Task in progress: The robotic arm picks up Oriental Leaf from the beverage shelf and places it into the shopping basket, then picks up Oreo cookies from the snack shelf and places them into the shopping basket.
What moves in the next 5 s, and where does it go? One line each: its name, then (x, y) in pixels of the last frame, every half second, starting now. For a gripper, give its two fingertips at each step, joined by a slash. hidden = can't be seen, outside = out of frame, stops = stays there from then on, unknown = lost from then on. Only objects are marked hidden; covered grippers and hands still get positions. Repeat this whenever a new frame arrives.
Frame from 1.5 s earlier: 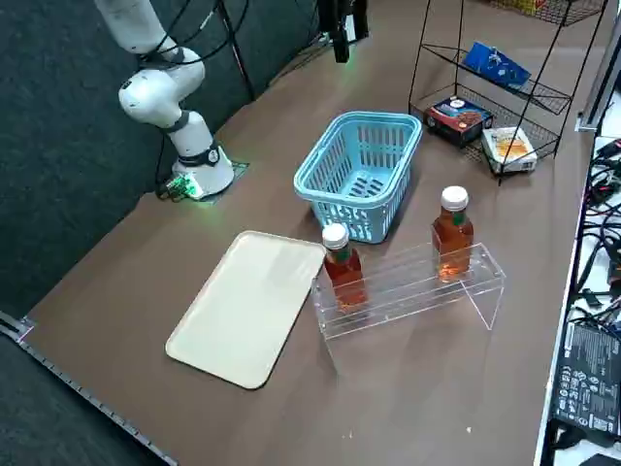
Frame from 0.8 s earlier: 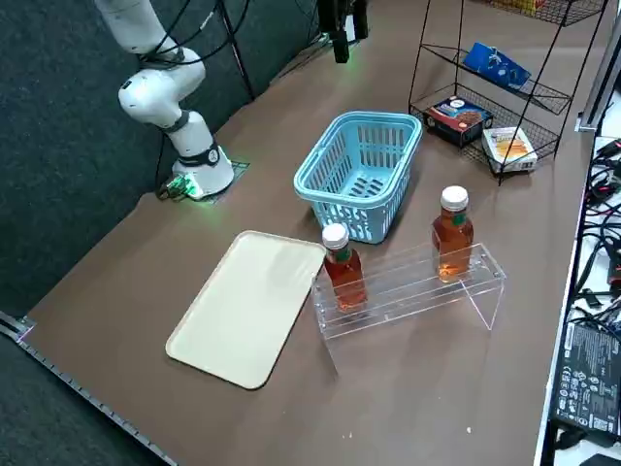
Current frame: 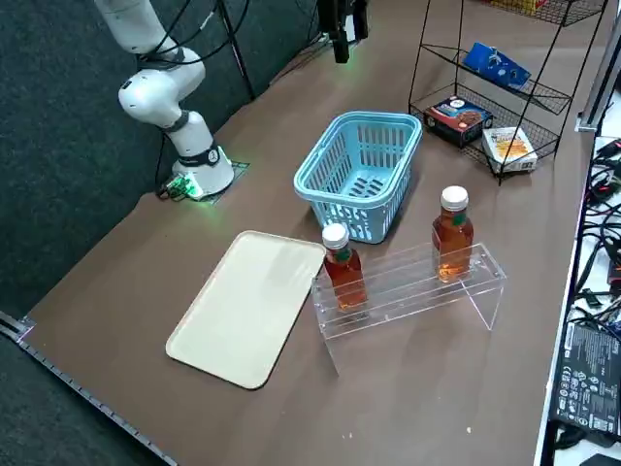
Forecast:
gripper: (342, 62)/(362, 39) (342, 62)/(361, 39) (339, 71)/(356, 47) (327, 121)/(340, 92) (317, 164)/(322, 131) (342, 192)/(330, 161) (351, 220)/(334, 188) (350, 248)/(335, 213) (351, 256)/(336, 221) (349, 270)/(335, 235) (348, 273)/(334, 239)

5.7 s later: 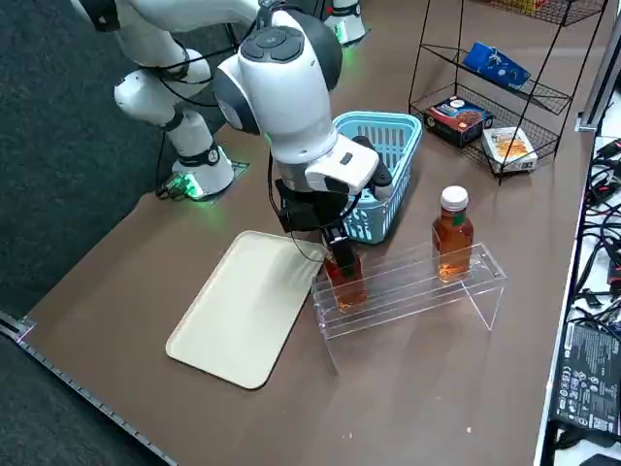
tea bottle with white cap: (344, 270) (344, 267) (344, 265) (325, 215) (315, 175) (324, 154) (333, 133) (341, 130) (346, 162) (351, 177) (354, 186)
gripper: (348, 272)/(336, 240) (346, 264)/(338, 243) (345, 257)/(337, 236) (327, 210)/(320, 190) (309, 143)/(310, 124) (316, 93)/(323, 77) (324, 92)/(333, 77) (339, 126)/(347, 111) (342, 156)/(349, 142) (346, 171)/(353, 156) (353, 185)/(359, 171)

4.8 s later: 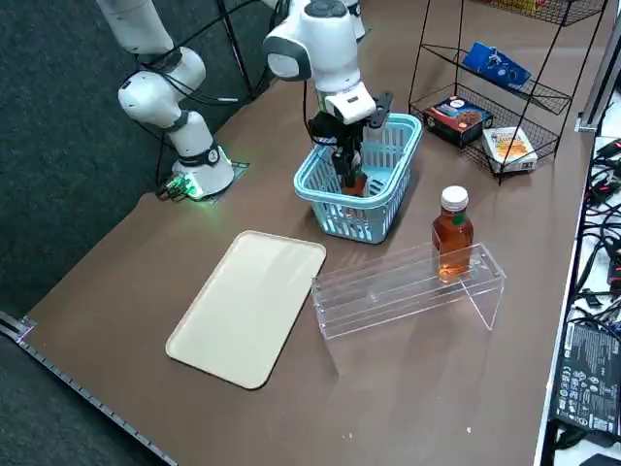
gripper: (351, 183)/(358, 168) (354, 184)/(363, 162) (349, 145)/(361, 120) (336, 103)/(349, 79) (351, 76)/(357, 55) (385, 57)/(379, 36) (414, 56)/(397, 36) (431, 61)/(407, 43) (441, 63)/(415, 49) (451, 64)/(425, 51) (462, 63)/(436, 50)

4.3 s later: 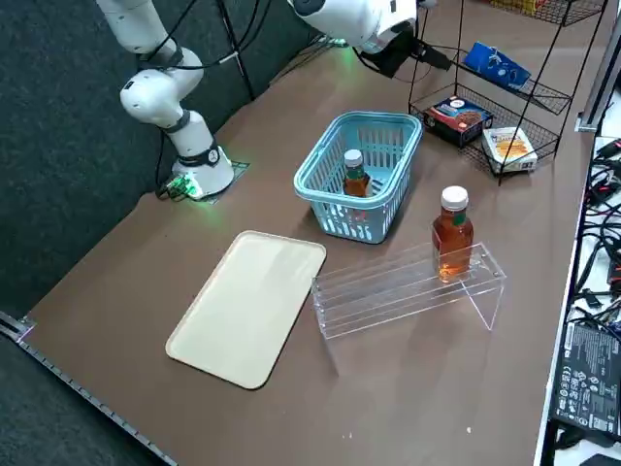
gripper: (448, 66)/(422, 52) (456, 62)/(431, 49) (471, 62)/(445, 49) (483, 56)/(456, 44) (491, 55)/(463, 43) (493, 58)/(465, 46) (494, 59)/(467, 47) (498, 62)/(470, 51) (503, 67)/(475, 55) stops

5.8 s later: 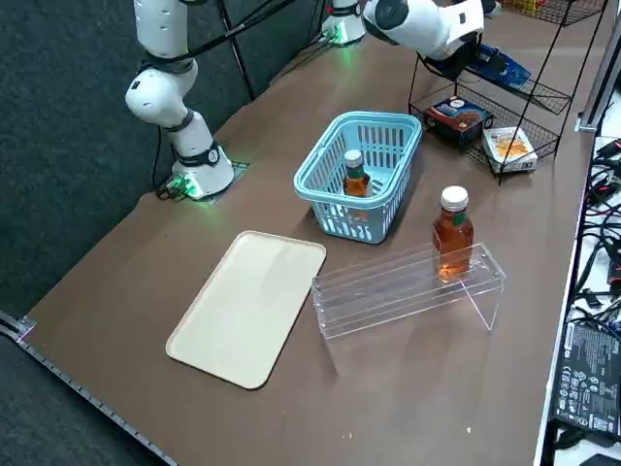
blue Oreo cookie box: (497, 65) (501, 59) (507, 45) (502, 38) (492, 36) (464, 41) (433, 53) (402, 65) (378, 72) (370, 69) (361, 66)
gripper: (503, 66)/(483, 57) (506, 60)/(486, 52) (513, 40)/(492, 33) (513, 38)/(492, 31) (495, 31)/(475, 25) (465, 35)/(447, 28) (437, 41)/(419, 33) (404, 62)/(385, 52) (380, 74)/(363, 62) (366, 67)/(355, 50) (360, 62)/(359, 45)

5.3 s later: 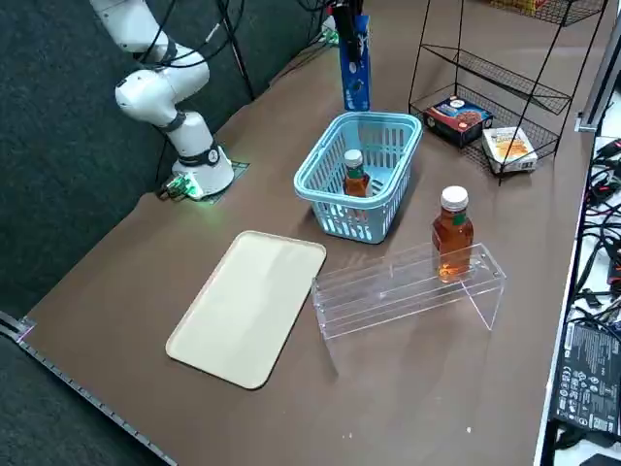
blue Oreo cookie box: (355, 64) (355, 77) (363, 100) (367, 121) (369, 139) (371, 157) stops
gripper: (356, 60)/(360, 45) (354, 74)/(362, 60) (362, 98)/(370, 84) (369, 125)/(376, 110) (370, 150)/(376, 136) (373, 159)/(380, 145) (375, 158)/(385, 137) (380, 138)/(391, 117) (369, 92)/(382, 74) (352, 68)/(366, 49) (323, 61)/(342, 43)

